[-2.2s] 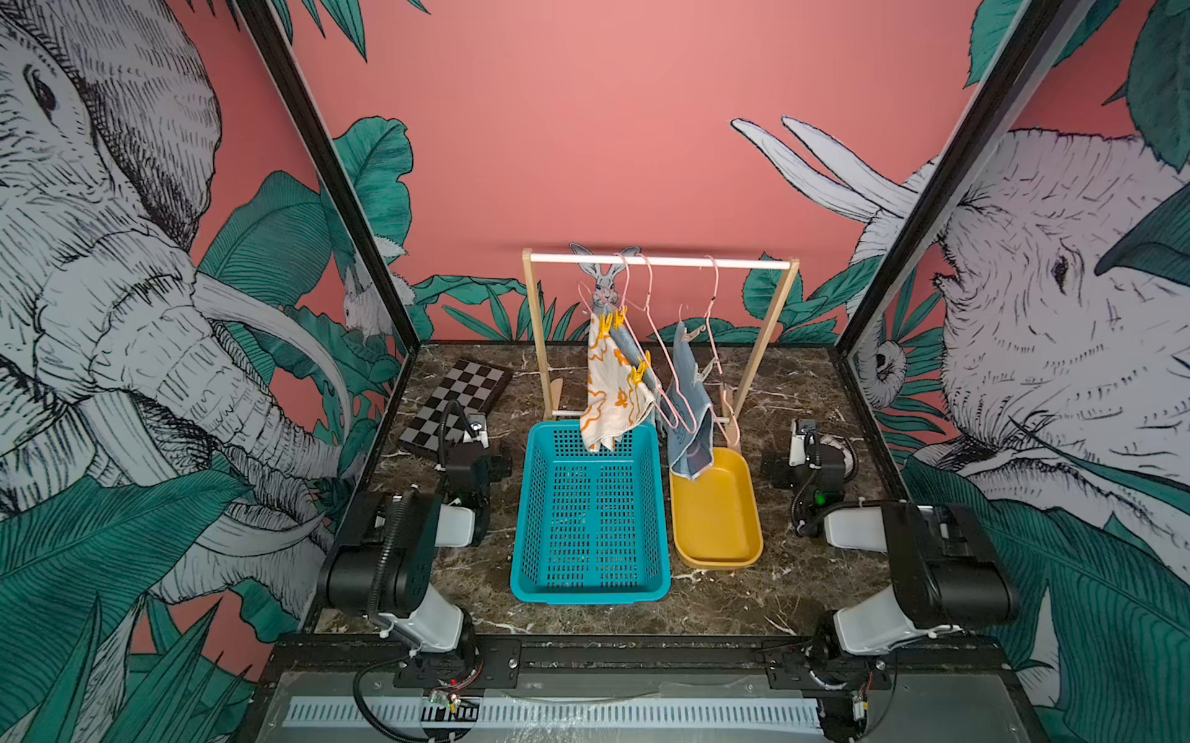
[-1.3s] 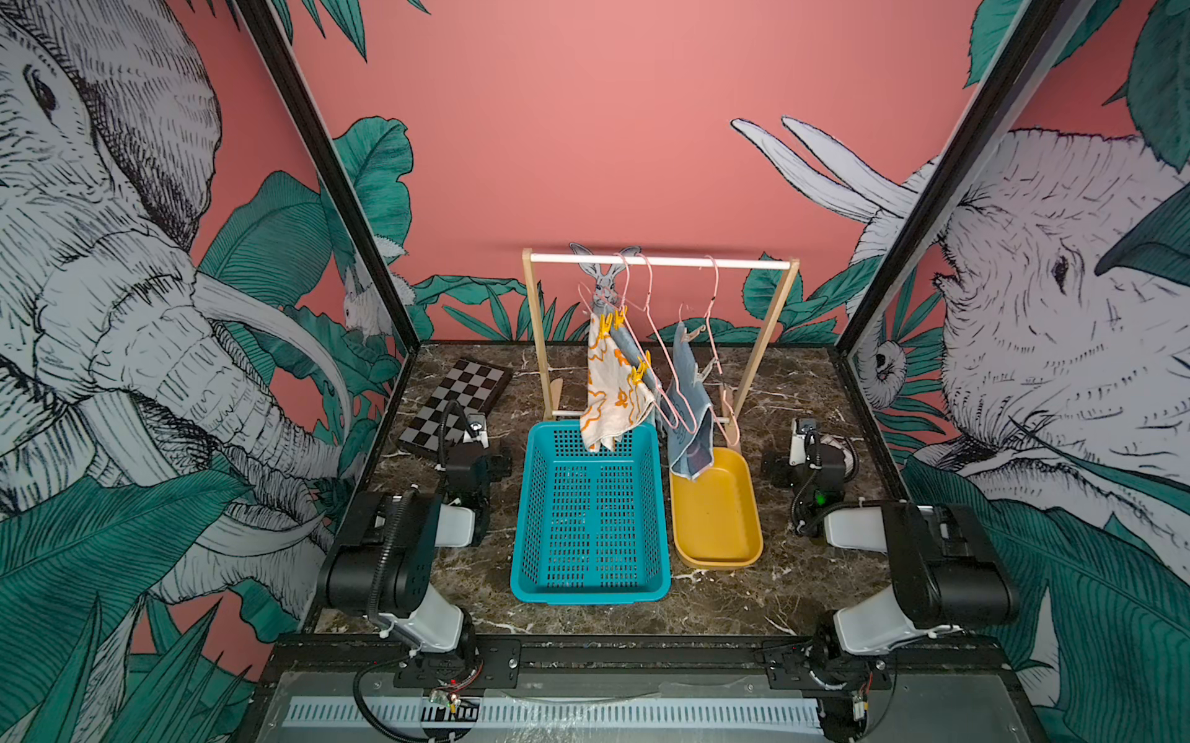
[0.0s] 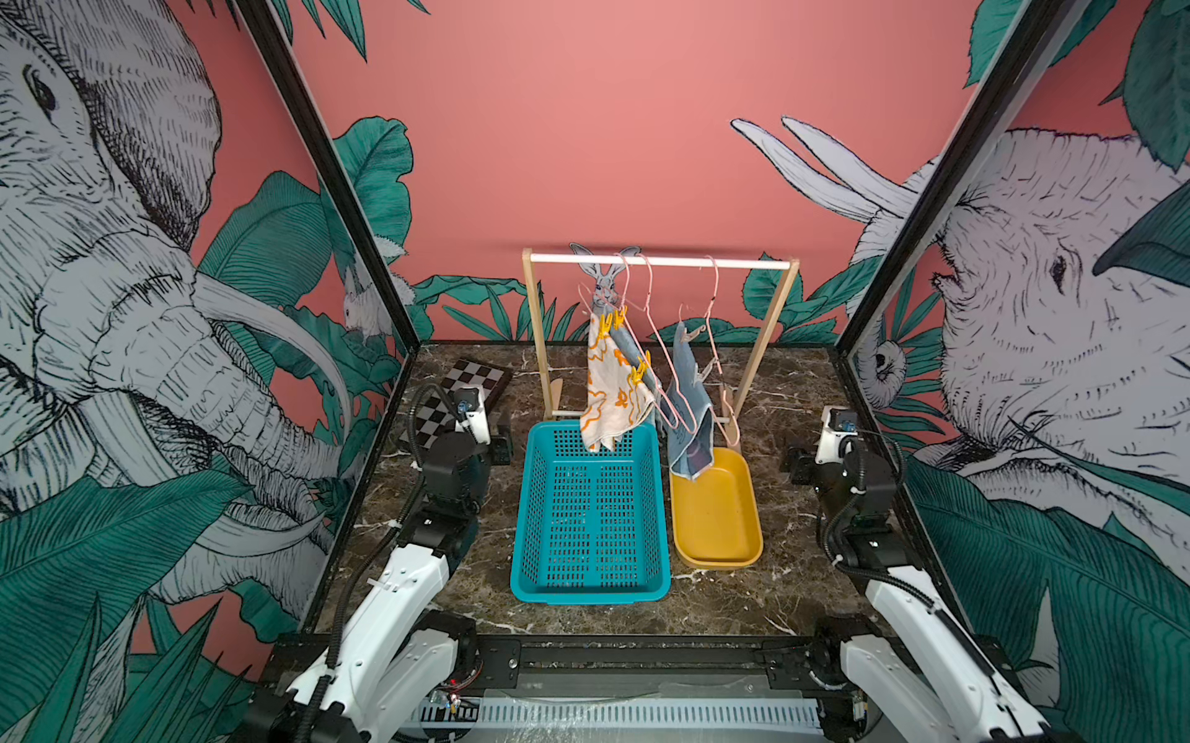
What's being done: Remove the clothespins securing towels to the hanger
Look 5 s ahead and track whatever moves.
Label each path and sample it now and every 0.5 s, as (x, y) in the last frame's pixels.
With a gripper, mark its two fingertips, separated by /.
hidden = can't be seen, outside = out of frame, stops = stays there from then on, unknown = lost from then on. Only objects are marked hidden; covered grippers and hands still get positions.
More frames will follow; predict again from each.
yellow clothespin: (640, 370) (640, 370) (639, 370) (637, 373) (637, 372) (639, 370) (636, 371) (620, 374) (602, 376) stops
robot's left gripper: (476, 410)/(508, 410) (568, 377)/(598, 385) (608, 343)/(638, 351) (617, 312)/(649, 319) (614, 308)/(647, 315) (596, 300)/(625, 305) (607, 297)/(627, 300) (613, 299)/(622, 301) stops
robot's right gripper: (786, 429)/(828, 432) (778, 442)/(817, 443) (774, 447)/(812, 449) stops

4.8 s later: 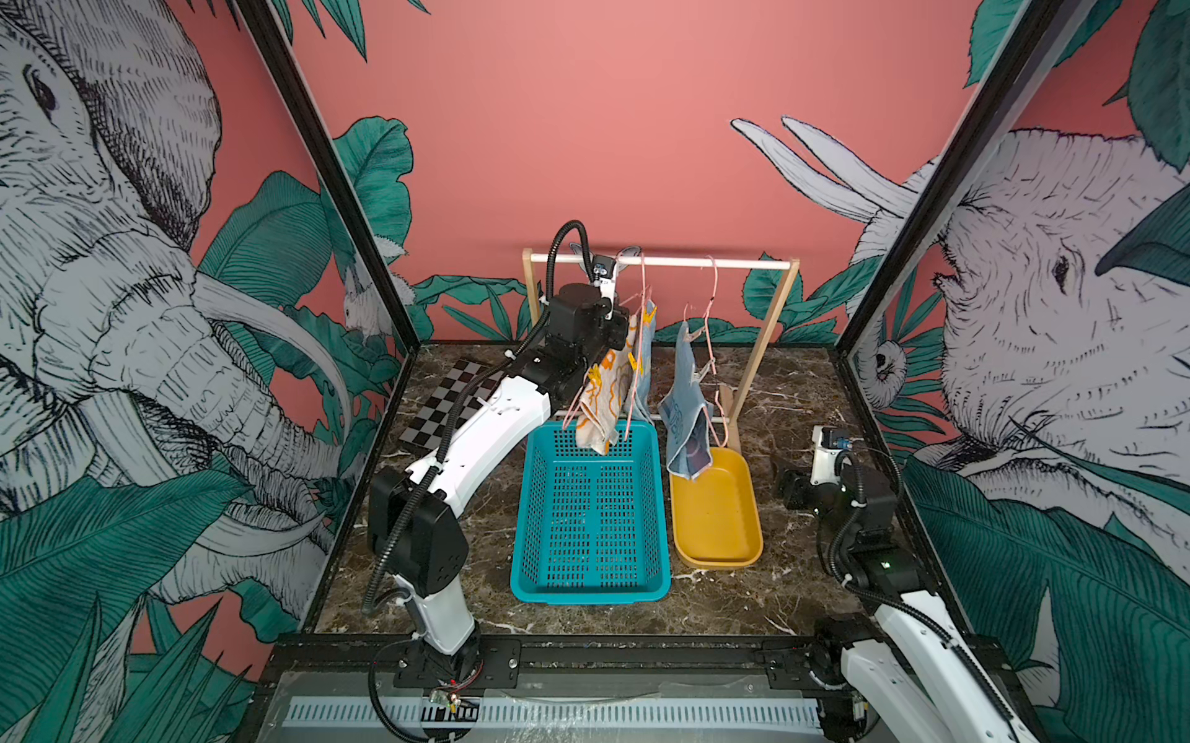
pink wire hanger: (606, 347) (604, 345) (599, 344) (583, 344) (547, 363) (526, 394) (538, 416) (559, 428) (565, 433) (570, 438) (573, 440)
white and orange towel: (602, 392) (604, 390) (602, 392) (589, 392) (553, 416) (529, 459) (540, 486) (559, 499) (565, 506) (570, 512) (574, 513)
yellow clothespin: hidden (632, 325) (628, 325) (611, 319) (575, 338) (562, 381) (585, 418) (613, 446) (621, 457) (629, 468) (632, 471)
yellow clothespin: (593, 375) (591, 375) (588, 373) (567, 373) (525, 397) (500, 431) (510, 453) (529, 465) (536, 470) (542, 475) (546, 477)
robot's left gripper: (614, 301)/(616, 301) (616, 301)/(617, 301) (613, 298)/(614, 298) (602, 291)/(603, 292) (554, 304)/(556, 305) (545, 346)/(547, 346) (563, 376)/(564, 377) (596, 402)/(597, 403) (605, 413)/(606, 414) stops
robot's right gripper: (773, 455)/(809, 456) (771, 455)/(807, 456) (772, 454)/(808, 454) (771, 451)/(807, 451) (772, 441)/(808, 436) (770, 436)/(803, 418) (707, 455)/(727, 424) (653, 459)/(665, 423) (644, 474)/(651, 441) (641, 482)/(646, 452) (637, 479)/(642, 451)

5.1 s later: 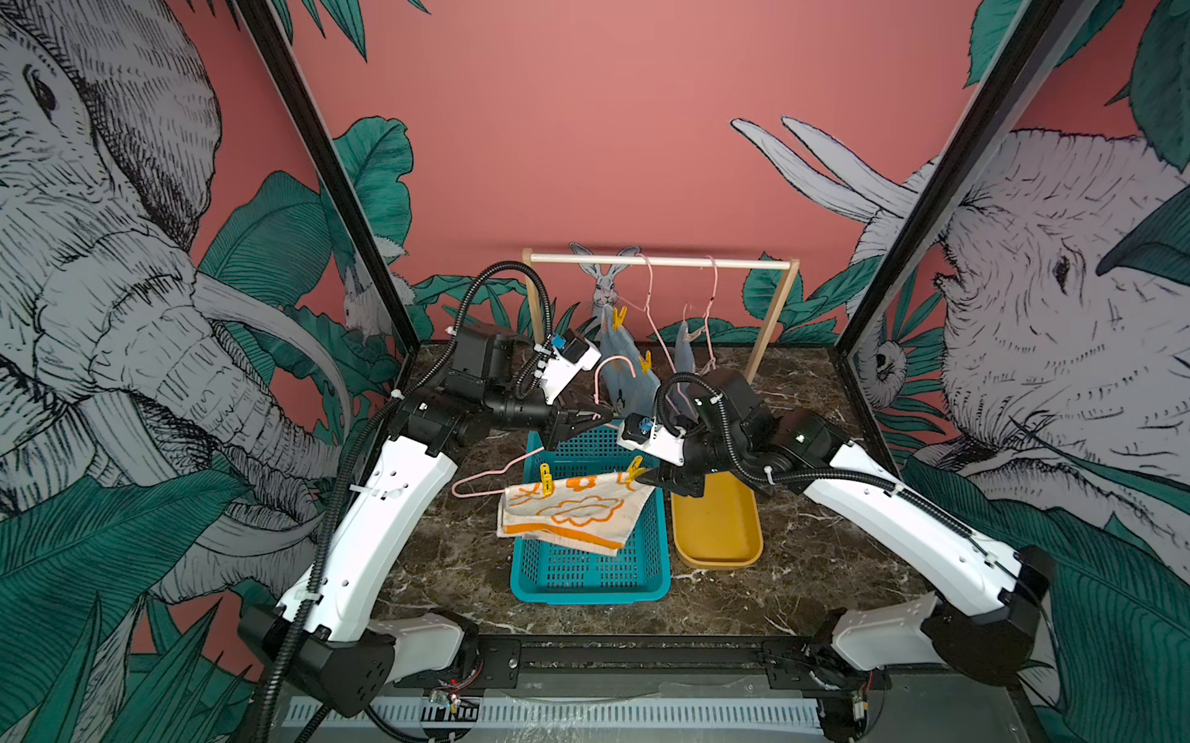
yellow clothespin: (632, 470) (633, 470) (634, 470) (634, 470) (638, 466) (653, 466) (664, 470) hidden hidden hidden hidden
robot's right gripper: (637, 479)/(641, 452) (636, 477)/(640, 455) (635, 475)/(637, 460) (636, 469)/(636, 468) (641, 464)/(641, 463) (653, 452)/(653, 451) (682, 488)/(683, 488) (703, 509)/(703, 509) (723, 495)/(724, 494) (717, 486)/(718, 486) (713, 477)/(720, 475)

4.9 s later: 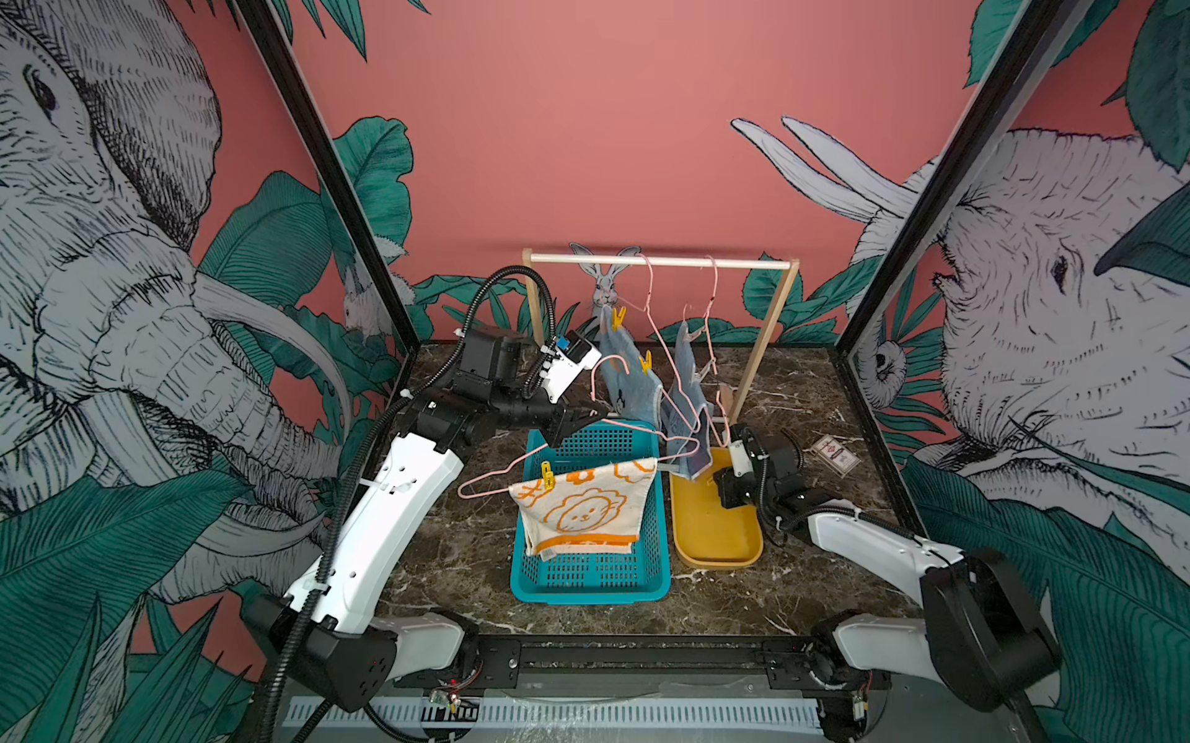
pink wire hanger: (578, 438) (578, 438) (578, 438) (578, 438) (581, 440) (588, 446) (589, 448) (591, 444) (597, 442) stops
robot's left gripper: (605, 411)/(606, 412) (605, 411)/(606, 412) (605, 411)/(606, 412) (605, 411)/(606, 412) (607, 411)/(607, 412) (612, 419)/(612, 419) (613, 420)/(614, 421) (618, 415)/(619, 416) (629, 422)/(629, 423) stops
robot's right gripper: (714, 475)/(720, 474) (713, 479)/(725, 477) (714, 474)/(731, 471) (737, 464)/(755, 460) (719, 472)/(735, 460) (650, 501)/(659, 479) (598, 501)/(605, 479) (572, 498)/(577, 475) (560, 495)/(564, 472) (560, 492)/(563, 473) (567, 489)/(568, 484)

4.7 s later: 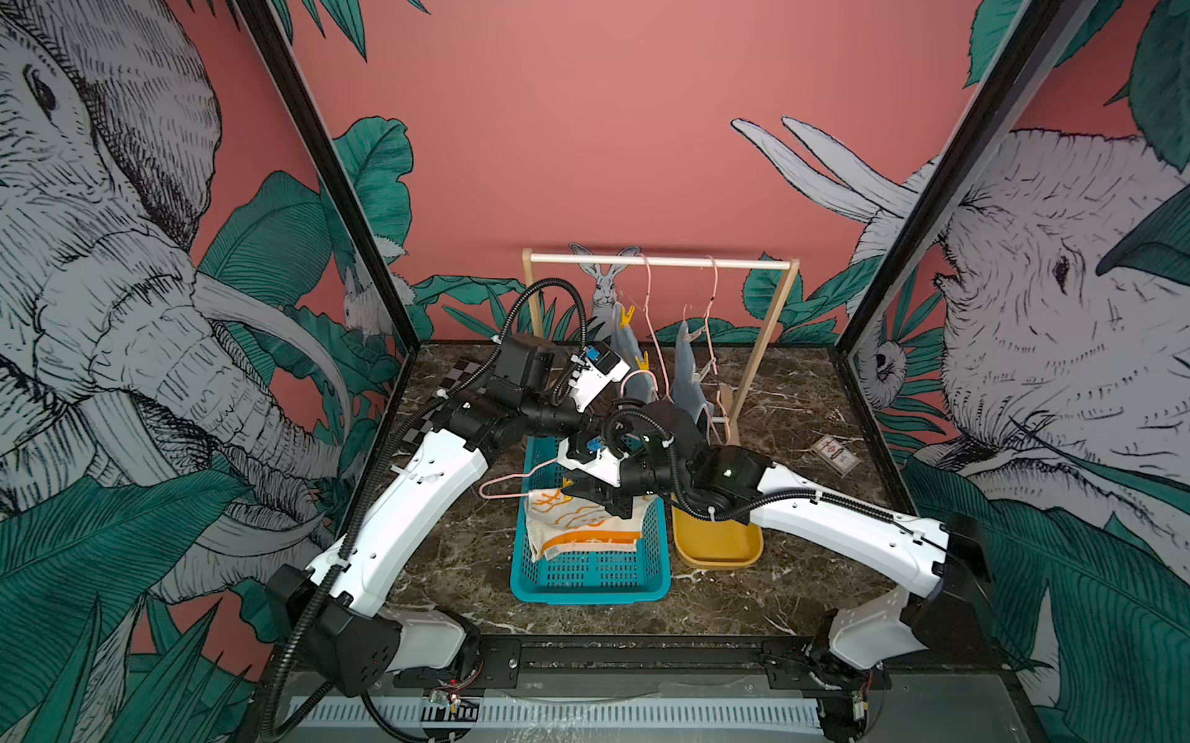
robot's right gripper: (565, 489)/(567, 478) (573, 491)/(573, 490) (579, 495)/(579, 495) (582, 519)/(585, 502) (588, 510)/(594, 481) (575, 500)/(580, 471) (572, 498)/(574, 478) (571, 490)/(571, 486) (574, 486)/(574, 484) (598, 485)/(598, 484) (663, 514)/(664, 513)

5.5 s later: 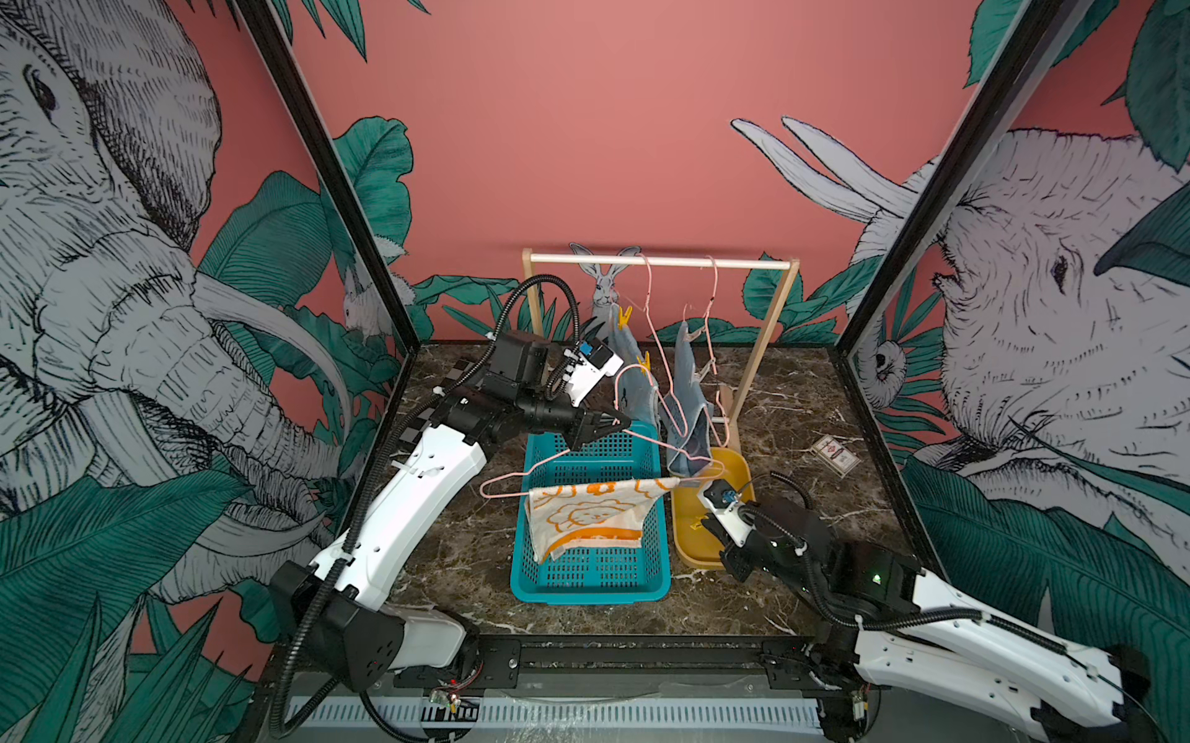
robot's right gripper: (704, 518)/(705, 518) (725, 506)/(726, 506) (710, 491)/(711, 491) (707, 495)/(723, 491) (724, 487)/(741, 482) (706, 504)/(718, 496) (672, 505)/(681, 497) (668, 490)/(677, 483) (670, 484)/(670, 484) (667, 496)/(667, 496) (662, 483)/(662, 483)

